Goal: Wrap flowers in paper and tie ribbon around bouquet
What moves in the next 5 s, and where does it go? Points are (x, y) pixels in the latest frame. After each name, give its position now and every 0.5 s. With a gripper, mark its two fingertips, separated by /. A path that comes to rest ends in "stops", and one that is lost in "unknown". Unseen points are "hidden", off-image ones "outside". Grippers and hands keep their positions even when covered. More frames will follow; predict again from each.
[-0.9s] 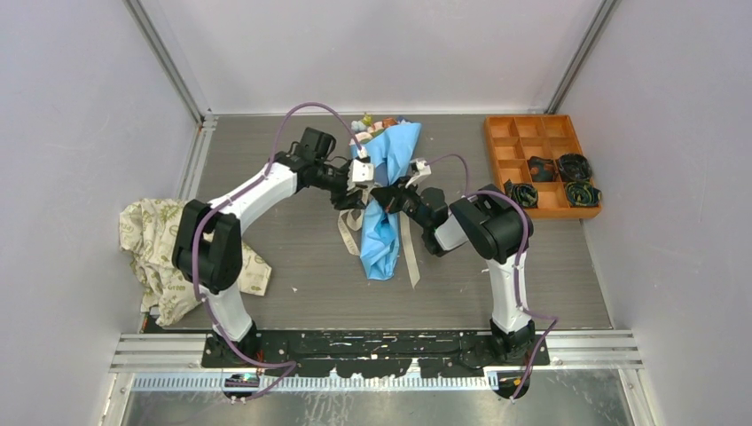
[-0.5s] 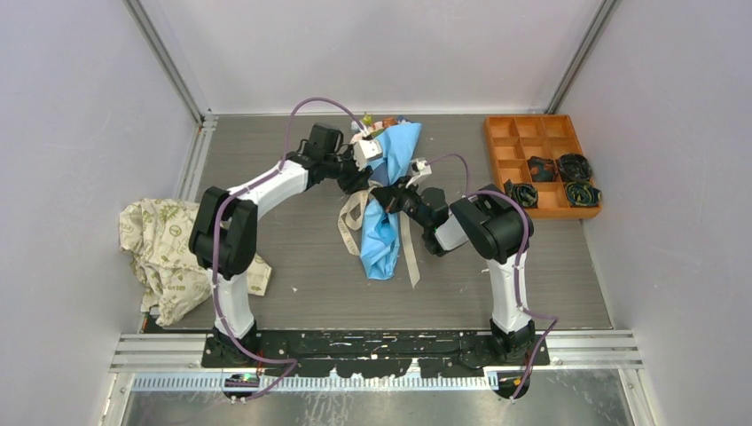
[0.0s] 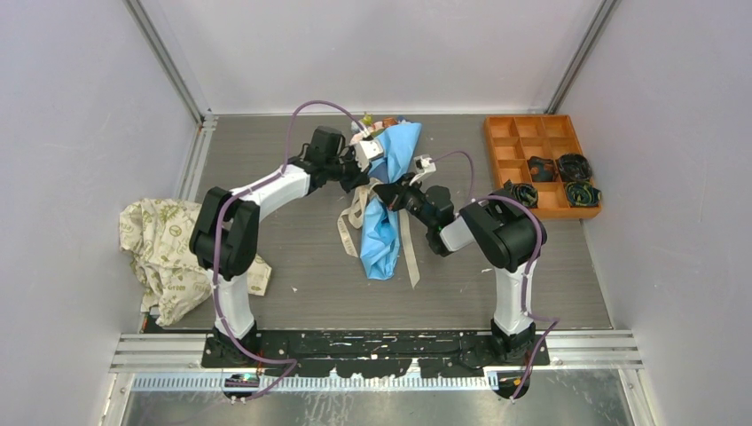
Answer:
robot's left gripper: (370, 181)/(370, 181) (373, 176)/(373, 177) (376, 186)/(376, 186) (375, 192)/(375, 193) (373, 198)/(373, 198) (373, 198)/(373, 199) (373, 198)/(373, 199) (373, 198)/(373, 199) (373, 198)/(373, 199) (344, 186)/(349, 205) (347, 203)/(351, 224)
robot's right gripper: (374, 186)/(374, 186) (371, 180)/(371, 180) (369, 179)/(369, 179) (367, 180)/(369, 180) (373, 188)/(377, 189) (386, 188)/(392, 190) (369, 181)/(377, 181) (371, 184)/(374, 184) (371, 180)/(371, 180) stops

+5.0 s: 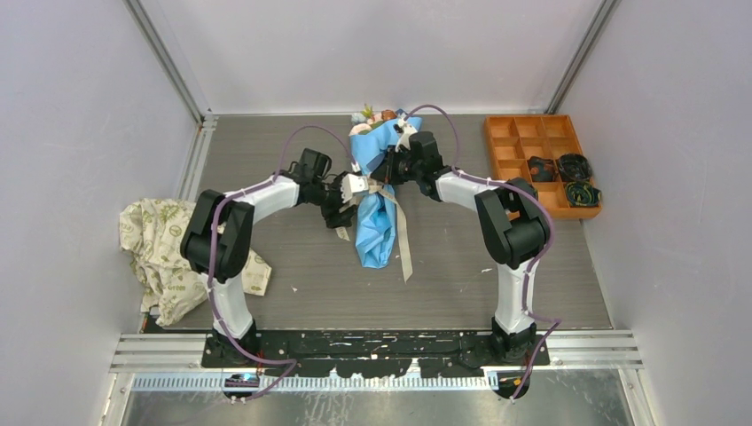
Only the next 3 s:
beige ribbon: (377, 215) (376, 213) (385, 204) (393, 194) stops
robot's left gripper: (347, 203)/(351, 224) (351, 213)/(351, 214) (334, 203)/(334, 204) (329, 199)/(329, 200) (327, 199)/(327, 200) (328, 201)/(328, 202) (326, 199)/(326, 230)
robot's right gripper: (372, 176)/(372, 176) (377, 171)/(377, 171) (420, 183)/(420, 183) (439, 194)/(439, 194) (447, 203)/(447, 203) (448, 207)/(448, 207) (440, 190)/(466, 202)

